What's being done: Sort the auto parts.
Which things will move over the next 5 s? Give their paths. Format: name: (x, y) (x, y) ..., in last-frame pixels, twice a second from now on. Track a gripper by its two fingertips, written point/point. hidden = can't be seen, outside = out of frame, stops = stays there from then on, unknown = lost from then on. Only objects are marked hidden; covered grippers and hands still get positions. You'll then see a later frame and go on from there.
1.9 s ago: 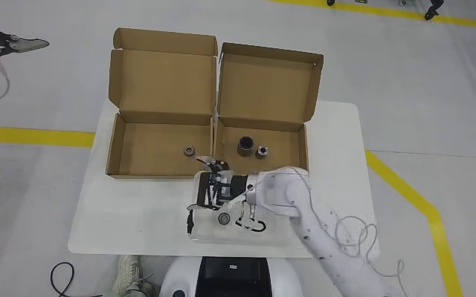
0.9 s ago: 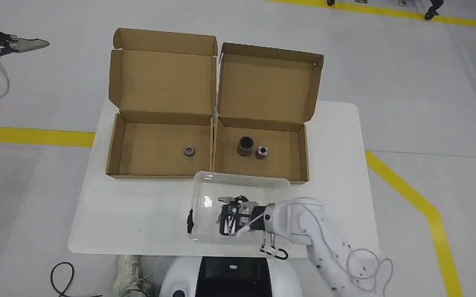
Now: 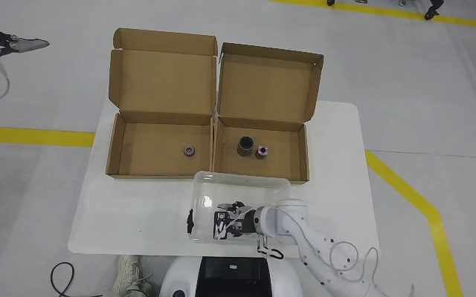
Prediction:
metal roller bearing: hidden hidden hidden hidden hidden (202, 186) (198, 172) (192, 148) (187, 123) (184, 114) (185, 128)
robot's right gripper: (220, 230)/(222, 207) (221, 230)/(222, 207) (222, 220)/(225, 198) (221, 219)/(222, 203) (215, 209)/(216, 203) (204, 201)/(205, 194) (194, 182)/(197, 173) (184, 158)/(188, 146) (184, 127)/(189, 114) (183, 129)/(187, 115) (177, 146)/(181, 134)

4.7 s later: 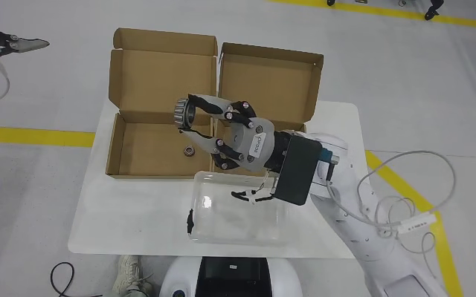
metal roller bearing: (184, 114) (185, 137) (183, 147) hidden hidden hidden hidden hidden hidden hidden hidden
robot's right gripper: (183, 129)/(187, 115) (182, 147)/(186, 137) (180, 154)/(182, 146) (180, 153)/(182, 147) (181, 147)/(183, 142) (183, 149)/(185, 144) (185, 157)/(192, 140) (172, 159)/(186, 123) (158, 150)/(176, 110) (171, 154)/(194, 111) (215, 162)/(247, 120)

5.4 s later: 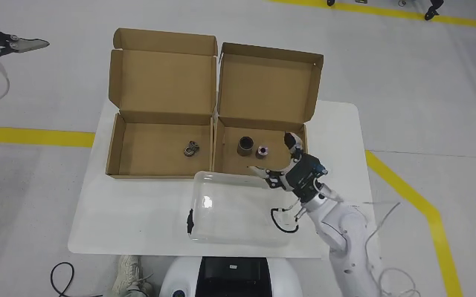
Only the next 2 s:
robot's right gripper: (248, 169)/(287, 132) (291, 183)/(339, 157) (327, 200)/(386, 184) (335, 204)/(396, 189) (335, 204)/(396, 189)

